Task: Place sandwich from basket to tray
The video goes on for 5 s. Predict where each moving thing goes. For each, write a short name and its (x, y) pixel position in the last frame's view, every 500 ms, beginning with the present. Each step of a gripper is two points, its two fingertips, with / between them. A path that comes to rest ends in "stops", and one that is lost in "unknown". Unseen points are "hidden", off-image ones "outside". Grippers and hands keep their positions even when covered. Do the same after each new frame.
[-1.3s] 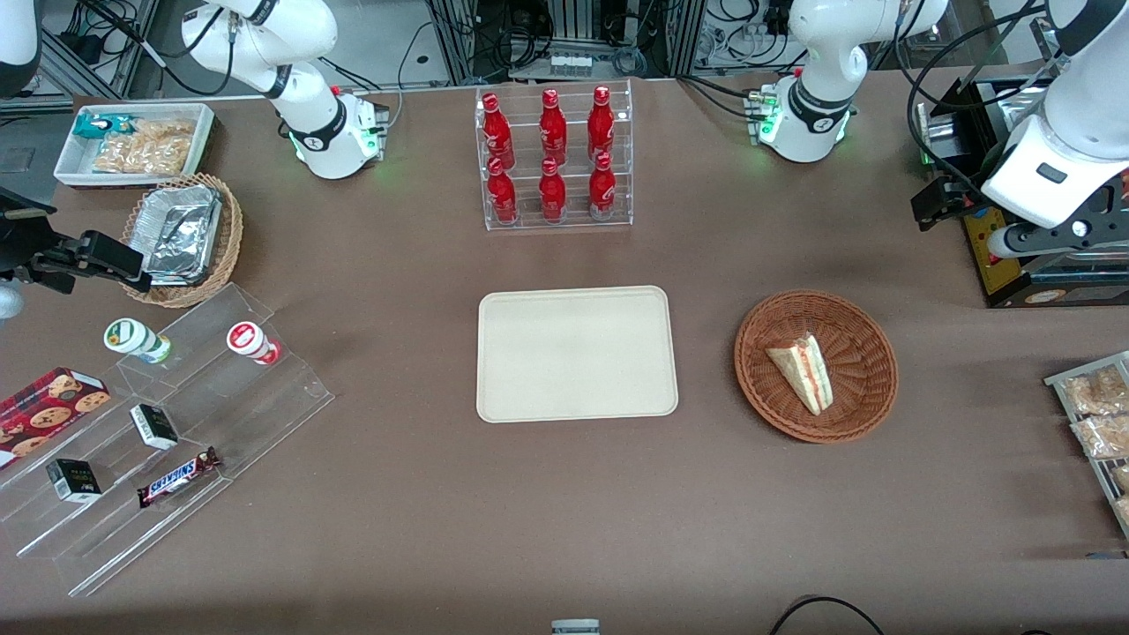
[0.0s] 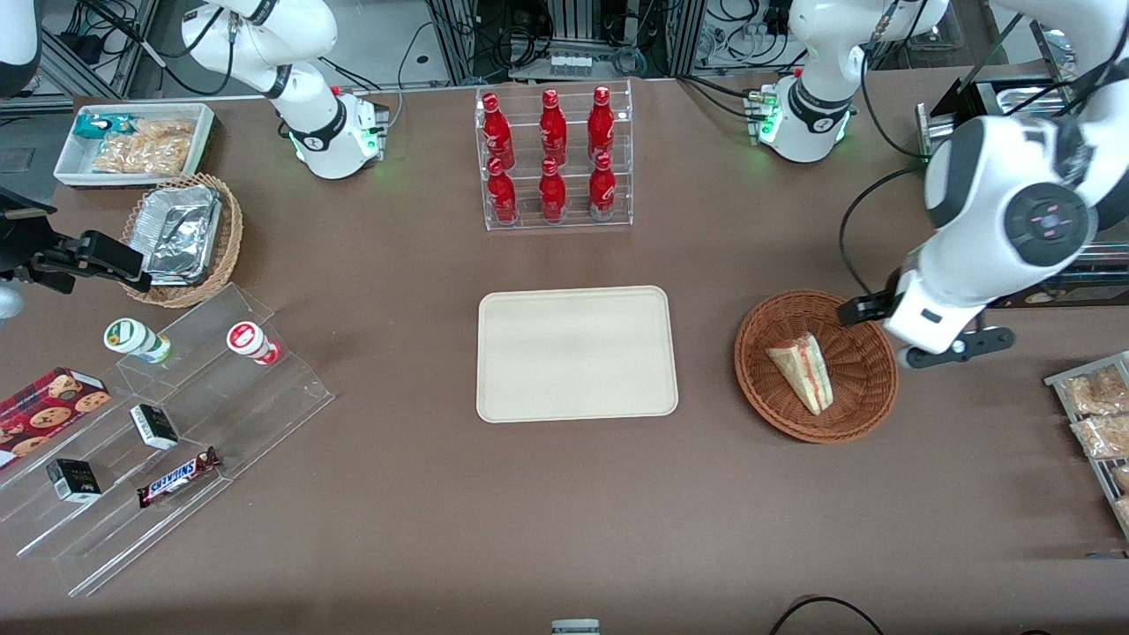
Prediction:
wrapped triangular sandwich: (803, 372) (803, 372) (803, 372) (803, 374) (803, 376) (803, 376) (804, 378) (794, 384) (733, 376) (682, 361) (650, 358)
gripper: (849, 320)/(907, 306) (795, 351)/(844, 334) (779, 365)/(824, 348) (780, 358)/(822, 342) (791, 366)/(830, 348) (787, 364)/(815, 351) (796, 360)/(803, 356) (798, 369)/(807, 366) (726, 356)/(734, 353) (678, 338)/(685, 336) (636, 339)/(643, 338)

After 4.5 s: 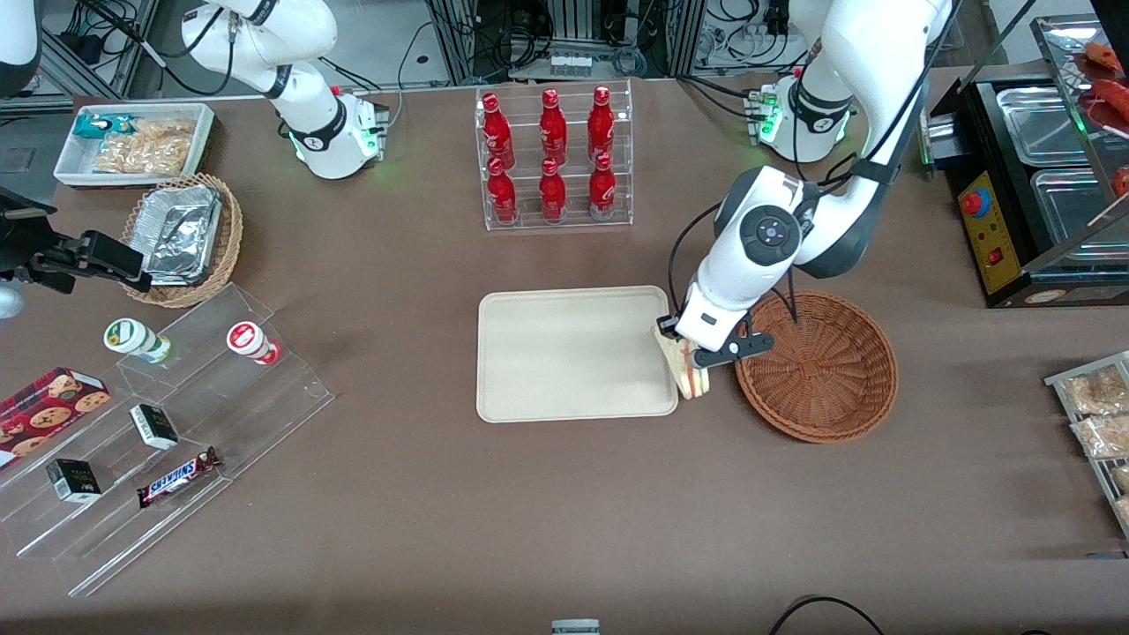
wrapped triangular sandwich: (684, 362) (652, 358) (620, 355) (588, 351) stops
gripper: (679, 338)/(686, 336) (640, 339)/(647, 338) (603, 324)/(610, 324) (587, 323)/(595, 323) (578, 330)/(605, 331) (590, 339)/(638, 335) (599, 343)/(649, 335) (722, 325)/(780, 309) (878, 275)/(946, 260) (912, 217)/(986, 206) (904, 211)/(976, 202)

